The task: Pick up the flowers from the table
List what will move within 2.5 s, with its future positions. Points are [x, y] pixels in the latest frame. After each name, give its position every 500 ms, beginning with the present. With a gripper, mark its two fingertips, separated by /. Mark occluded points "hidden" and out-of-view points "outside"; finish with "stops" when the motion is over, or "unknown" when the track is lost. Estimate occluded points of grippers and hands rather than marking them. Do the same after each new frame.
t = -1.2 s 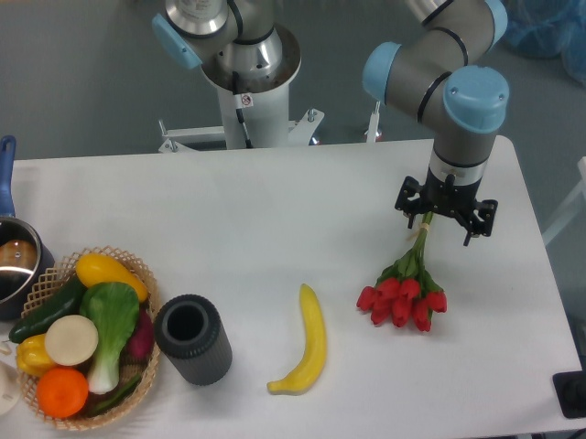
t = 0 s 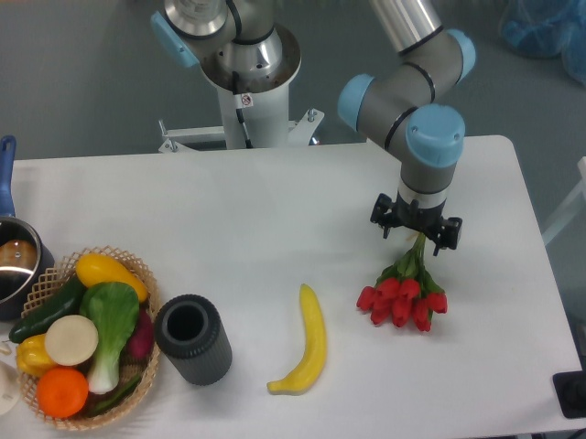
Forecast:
red tulip bouquet: [406, 286] [406, 286] [400, 284] [413, 275] [442, 264] [460, 262]
gripper: [435, 249]/[389, 233] [434, 265]/[389, 250] [411, 268]/[398, 264] [410, 259]/[410, 259] [445, 240]/[445, 240] [464, 241]/[464, 241]

